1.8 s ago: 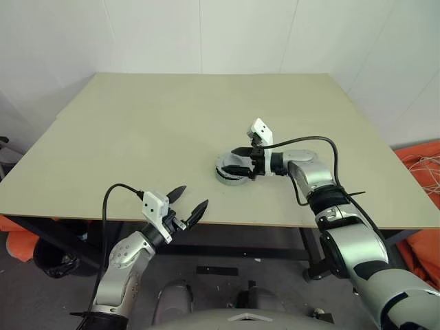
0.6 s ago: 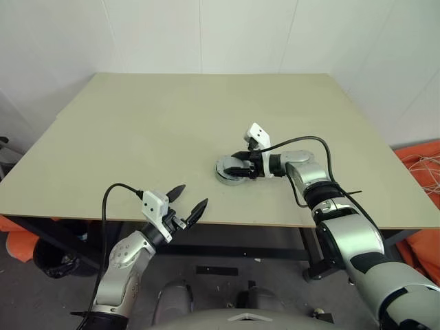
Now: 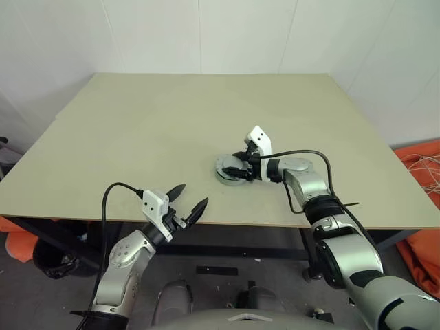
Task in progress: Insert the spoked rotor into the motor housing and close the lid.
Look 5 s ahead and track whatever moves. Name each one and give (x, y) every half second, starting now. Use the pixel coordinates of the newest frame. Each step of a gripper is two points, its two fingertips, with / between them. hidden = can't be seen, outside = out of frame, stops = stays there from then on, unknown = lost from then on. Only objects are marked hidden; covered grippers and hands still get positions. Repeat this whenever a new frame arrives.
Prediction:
left gripper: (186, 184)/(208, 197) (186, 183)/(209, 197) (186, 184)/(208, 198) (186, 186)/(208, 199) (186, 186)/(208, 199) (186, 185)/(208, 199) (178, 173)/(200, 186) (180, 151)/(192, 157) (205, 151)/(206, 151) (217, 156)/(219, 157) (218, 159)/(219, 160)

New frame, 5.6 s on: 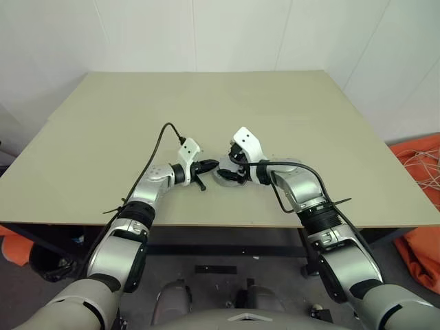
gray round lid: (230, 168) (233, 168) (234, 168) (237, 168) (239, 168) (239, 168) (238, 168) stops
gray motor housing: (230, 173) (233, 173) (234, 173) (237, 174) (239, 174) (239, 174) (238, 173) stops
left gripper: (218, 162)/(219, 163) (221, 162)/(222, 163) (222, 162)/(223, 163) (224, 162)/(225, 164) (225, 163)/(226, 164) (225, 163)/(226, 164) (224, 162)/(226, 164) (224, 162)/(225, 163) (223, 162)/(225, 163) (225, 159)/(226, 160) (225, 150)/(226, 151)
right gripper: (217, 171)/(228, 155) (217, 172)/(231, 153) (223, 165)/(239, 149) (247, 171)/(265, 168) (247, 171)/(260, 176) (246, 166)/(261, 180) (243, 167)/(255, 180) (241, 167)/(249, 180) (239, 167)/(245, 179) (241, 166)/(247, 179) (243, 165)/(247, 178)

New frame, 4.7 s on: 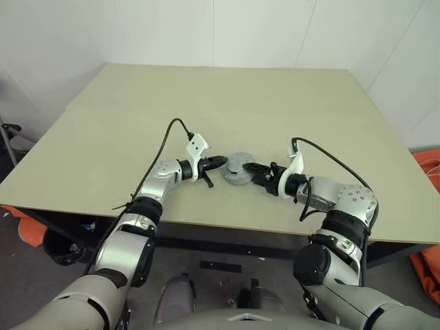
gray round lid: (239, 165) (239, 164) (240, 164) (235, 150) (228, 143) (220, 139) (212, 136) (208, 137) (210, 138) (208, 142) (190, 142)
gray motor housing: (238, 171) (238, 170) (239, 168) (234, 156) (227, 148) (219, 145) (212, 142) (208, 143) (210, 144) (208, 148) (190, 148)
left gripper: (226, 157)/(228, 159) (224, 145)/(225, 146) (208, 164)/(209, 166) (192, 166)/(192, 169) (190, 158)/(190, 166) (195, 144)/(198, 160) (201, 132)/(205, 155) (205, 133)/(210, 156) (206, 135)/(207, 151) (204, 138)/(205, 155) (188, 138)/(188, 155)
right gripper: (242, 165)/(247, 178) (243, 164)/(247, 177) (244, 162)/(249, 176) (240, 150)/(244, 165) (234, 143)/(238, 158) (226, 139)/(231, 155) (219, 136)/(224, 152) (216, 137)/(221, 153) (217, 139)/(221, 155) (219, 133)/(225, 155) (228, 136)/(234, 158)

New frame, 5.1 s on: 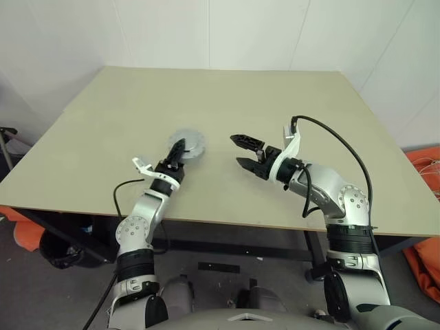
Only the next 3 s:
gray round lid: (187, 142) (145, 142) (149, 151) (149, 155) stops
gray motor housing: (187, 148) (146, 146) (150, 156) (149, 160) stops
left gripper: (184, 138)/(185, 155) (143, 136)/(145, 152) (144, 142)/(147, 160) (143, 144)/(147, 164) (135, 149)/(139, 170) (147, 153)/(149, 171) (147, 153)/(173, 154)
right gripper: (230, 137)/(236, 158) (227, 140)/(234, 161) (227, 140)/(234, 160) (228, 139)/(234, 160) (228, 139)/(234, 159) (234, 150)/(247, 161) (256, 164)/(274, 158)

